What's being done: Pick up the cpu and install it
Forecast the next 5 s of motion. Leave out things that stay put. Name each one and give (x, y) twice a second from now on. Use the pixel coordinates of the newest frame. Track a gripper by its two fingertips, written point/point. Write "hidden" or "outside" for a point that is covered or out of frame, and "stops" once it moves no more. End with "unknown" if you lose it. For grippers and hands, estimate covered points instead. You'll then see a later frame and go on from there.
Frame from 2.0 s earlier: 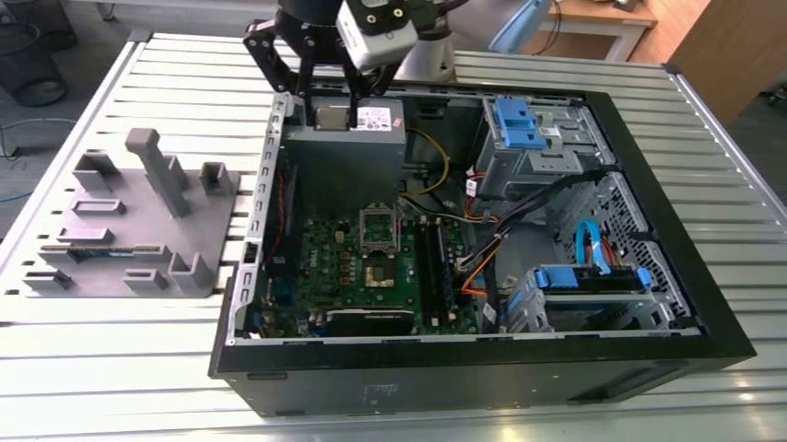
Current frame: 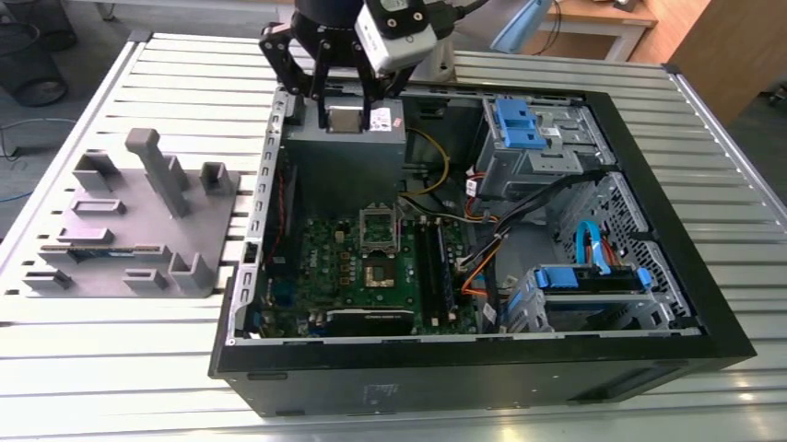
square silver CPU: (344, 120) (344, 122) (344, 125) (344, 128) (344, 129) (344, 129) (344, 131) (344, 132) (344, 134) stops

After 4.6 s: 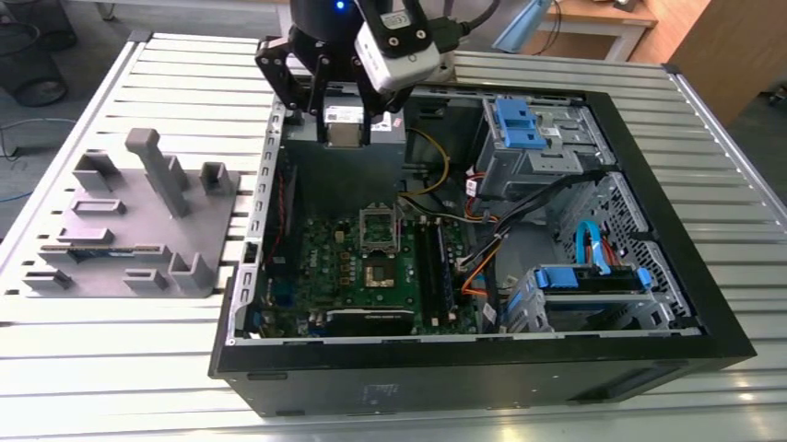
square silver CPU: (344, 134) (352, 135) (357, 138) (358, 141) (359, 144) (360, 147) (360, 154) (360, 161) (360, 165) stops
gripper: (366, 151)/(328, 152) (372, 151)/(335, 152) (379, 153)/(341, 154) (381, 158)/(344, 159) (382, 161)/(345, 162) (382, 162)/(345, 163) (383, 168)/(345, 169) (383, 176)/(345, 177) (383, 183)/(345, 184) stops

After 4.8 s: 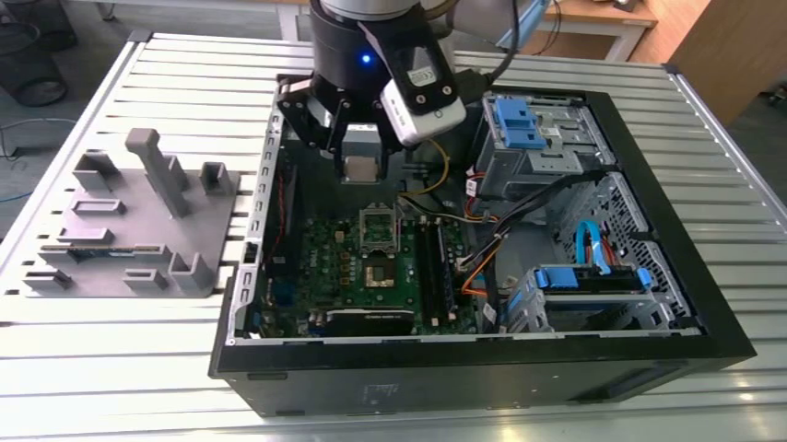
square silver CPU: (360, 169) (364, 172) (367, 176) (371, 179) (371, 183) (372, 188) (375, 191) (378, 193) (378, 194) (378, 198) (378, 204)
gripper: (384, 184)/(346, 186) (389, 186)/(352, 187) (393, 189)/(355, 190) (394, 193)/(357, 195) (395, 198)/(358, 199) (396, 204)/(359, 205) (398, 208)/(361, 209) (401, 210)/(365, 211) (402, 210)/(366, 211) (402, 214)/(366, 215) (402, 220)/(367, 221)

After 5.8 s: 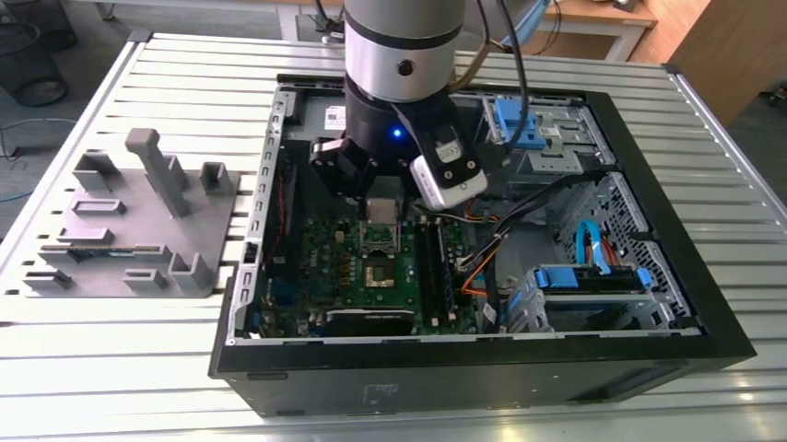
square silver CPU: (382, 211) (385, 213) (386, 214) (386, 216) (386, 217) (386, 219) (386, 223) (385, 227) (385, 232) (385, 237) (384, 241)
gripper: (407, 227)/(371, 229) (410, 229)/(375, 231) (411, 231)/(376, 232) (411, 231)/(376, 233) (411, 233)/(376, 234) (411, 235)/(376, 236) (411, 239)/(376, 240) (411, 243)/(376, 244) (410, 248)/(376, 250) (410, 254)/(376, 255) (409, 258)/(376, 260)

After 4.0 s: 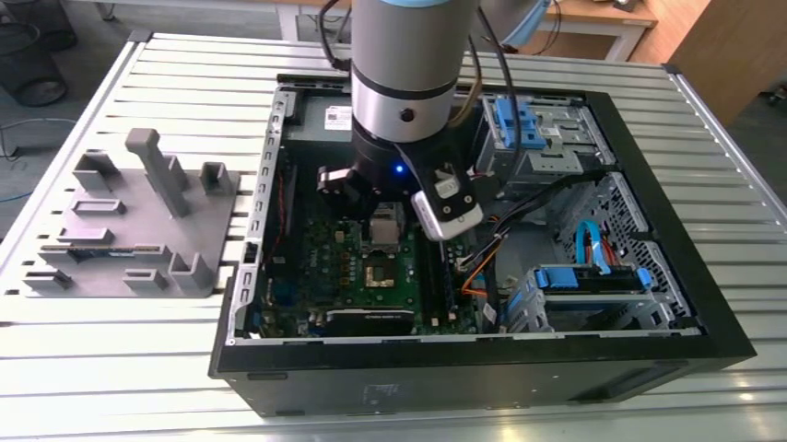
square silver CPU: (385, 232) (385, 237) (384, 241) (384, 246) (384, 249) (383, 251) stops
gripper: (410, 248)/(376, 250) (410, 254)/(376, 255) (409, 258)/(376, 260) (409, 263)/(376, 265) (409, 267)/(377, 269) (409, 268)/(377, 269) (409, 269)/(377, 271) (409, 272)/(377, 273) stops

